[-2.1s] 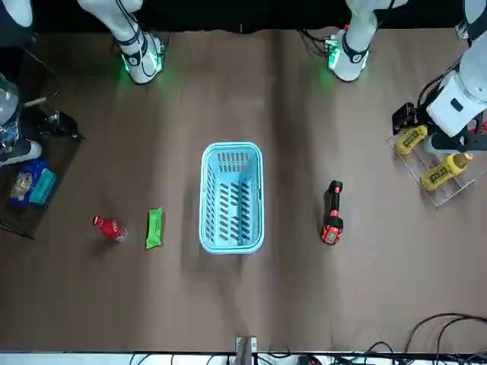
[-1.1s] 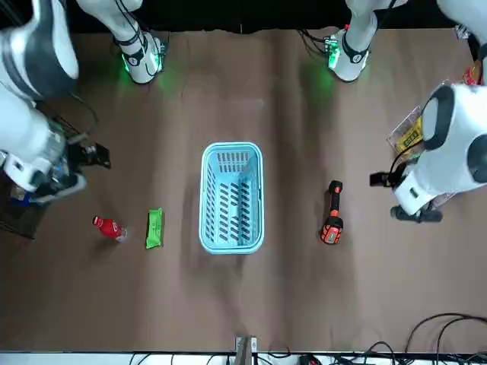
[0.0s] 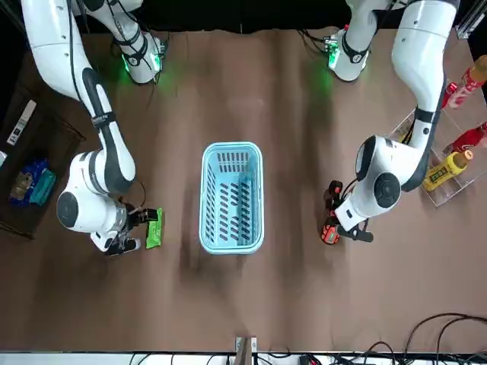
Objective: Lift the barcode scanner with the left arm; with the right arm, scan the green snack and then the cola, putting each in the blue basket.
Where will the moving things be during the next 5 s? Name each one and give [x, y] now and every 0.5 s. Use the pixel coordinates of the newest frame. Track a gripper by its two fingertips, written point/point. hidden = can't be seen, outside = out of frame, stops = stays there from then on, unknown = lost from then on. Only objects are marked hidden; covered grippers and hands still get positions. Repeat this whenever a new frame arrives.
green snack packet: [154, 228] [154, 228] [154, 228] [154, 226] [154, 221] [156, 205] [165, 186] [194, 174] [214, 172] [223, 175] [233, 178]
black and orange barcode scanner: [333, 214] [333, 214] [333, 214] [333, 214] [333, 214] [334, 213] [339, 210] [349, 185] [330, 151] [306, 153] [281, 156]
left gripper: [157, 220]/[157, 211] [152, 227]/[151, 218] [153, 227]/[152, 218] [153, 224]/[153, 218] [154, 219]/[153, 215] [154, 203]/[153, 198] [162, 184]/[162, 179] [191, 173]/[191, 167] [211, 170]/[211, 165] [221, 173]/[221, 168] [231, 176]/[231, 171]
right gripper: [326, 195]/[328, 208] [323, 201]/[332, 210] [324, 201]/[335, 209] [325, 201]/[335, 208] [327, 202]/[336, 207] [328, 202]/[336, 207] [332, 199]/[340, 204] [339, 177]/[347, 184] [320, 145]/[326, 152] [296, 146]/[302, 154] [272, 148]/[278, 155]

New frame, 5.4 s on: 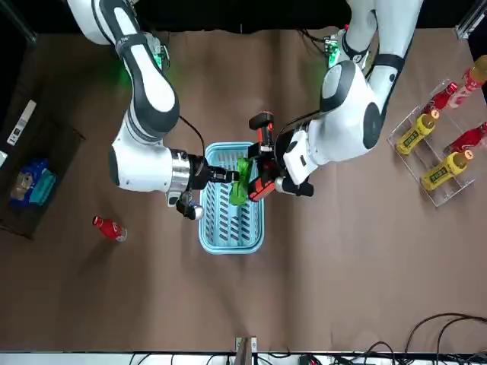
green snack packet: [240, 181] [240, 181] [240, 182] [236, 200] [232, 219] [230, 225] [218, 226] stops
black and orange barcode scanner: [262, 157] [257, 155] [264, 156] [298, 167] [333, 177] [342, 179] [342, 179] [340, 179] stops
left gripper: [239, 179]/[239, 173] [239, 179]/[239, 173] [238, 179]/[238, 174] [234, 197]/[235, 191] [231, 215]/[232, 209] [233, 220]/[233, 214] [228, 222]/[225, 209] [184, 208]/[182, 198] [120, 215]/[117, 206] [97, 217]/[94, 204] [99, 220]/[98, 208]
right gripper: [253, 149]/[259, 156] [248, 145]/[254, 153] [255, 148]/[261, 156] [288, 159]/[294, 167] [322, 171]/[329, 178] [331, 174]/[338, 181] [329, 176]/[336, 182] [328, 176]/[335, 182] stops

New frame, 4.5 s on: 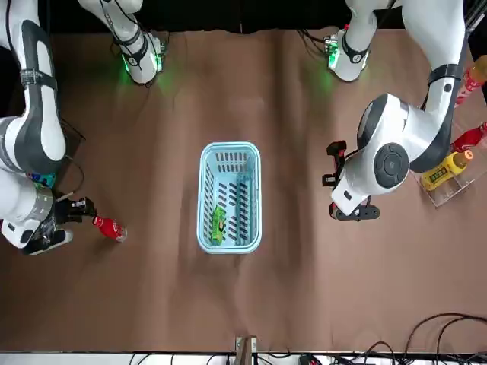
red cola bottle: [111, 229] [111, 229] [111, 229] [111, 229] [111, 229] [113, 223] [118, 206] [149, 186] [177, 169] [200, 154] [223, 139]
black and orange barcode scanner: [338, 180] [338, 180] [337, 180] [337, 180] [336, 179] [334, 178] [330, 177] [309, 152] [294, 137] [285, 129] [275, 122]
left gripper: [95, 217]/[92, 204] [99, 220]/[98, 208] [103, 224]/[105, 212] [105, 226]/[108, 216] [102, 226]/[107, 217] [101, 220]/[105, 213] [102, 204]/[106, 196] [132, 183]/[135, 174] [161, 164]/[165, 156] [185, 147]/[190, 139] [209, 130]/[215, 123]
right gripper: [326, 177]/[333, 183] [325, 177]/[332, 184] [325, 178]/[332, 184] [325, 178]/[331, 184] [324, 177]/[330, 183] [322, 176]/[329, 182] [320, 174]/[326, 180] [299, 149]/[305, 156] [284, 131]/[290, 139] [275, 122]/[281, 130] [266, 112]/[271, 121]

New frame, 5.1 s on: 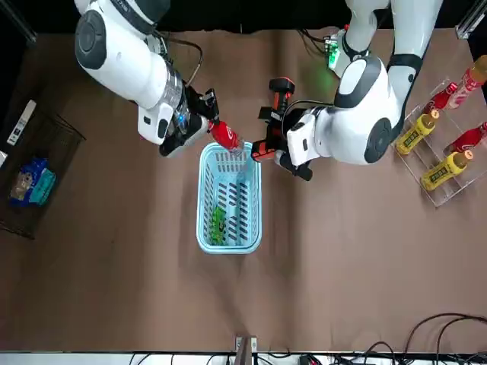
red cola bottle: [226, 137] [228, 135] [228, 135] [227, 135] [222, 141] [220, 145] [221, 144] [221, 143] [222, 142] stops
black and orange barcode scanner: [274, 121] [271, 121] [267, 125] [263, 127] [262, 127] [262, 127] [260, 126] [253, 125] [251, 130] [273, 138] [305, 146]
left gripper: [212, 128]/[218, 121] [215, 125]/[221, 119] [215, 125]/[221, 119] [214, 126]/[220, 120] [209, 132]/[215, 126] [205, 135]/[211, 129] [206, 135]/[212, 129] [207, 134]/[213, 128] [208, 133]/[214, 127] stops
right gripper: [265, 111]/[270, 119] [262, 110]/[268, 118] [258, 113]/[263, 122] [254, 116]/[260, 124] [253, 117]/[258, 125] [253, 117]/[258, 125] [251, 115]/[256, 123] [244, 114]/[250, 122] [242, 119]/[247, 127] [264, 129]/[270, 137] [296, 140]/[301, 148]

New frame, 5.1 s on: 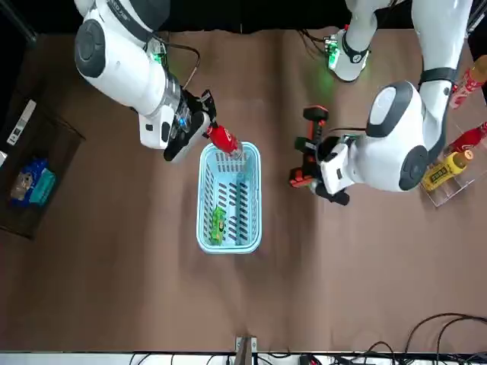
red cola bottle: [225, 141] [216, 162] [220, 182] [224, 185] [227, 186] stops
black and orange barcode scanner: [309, 148] [342, 168] [347, 187] [346, 192] [344, 196] stops
left gripper: [211, 131]/[217, 125] [204, 155]/[211, 149] [216, 173]/[224, 169] [221, 176]/[229, 173] [224, 176]/[233, 173] [228, 176]/[237, 174] [226, 176]/[239, 174] [225, 176]/[242, 173] [202, 181]/[213, 174] [144, 181]/[144, 167] [101, 162]/[100, 147]
right gripper: [300, 141]/[305, 150] [330, 164]/[337, 172] [338, 184]/[346, 189] [338, 189]/[347, 194] [337, 192]/[346, 196] [336, 195]/[346, 199] [344, 189]/[352, 196] [358, 170]/[359, 181] [376, 144]/[376, 159] [394, 120]/[394, 137] [393, 118]/[393, 137]

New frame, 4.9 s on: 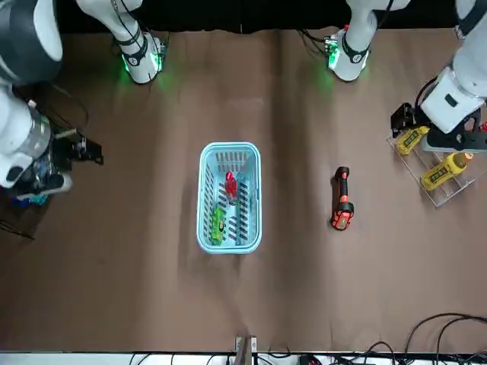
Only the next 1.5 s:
left gripper: [102, 164]/[100, 150] [99, 155]/[98, 140] [97, 147]/[96, 129] [95, 141]/[94, 122]
right gripper: [393, 119]/[393, 138] [392, 115]/[393, 135] [392, 111]/[392, 131] [392, 109]/[392, 129]

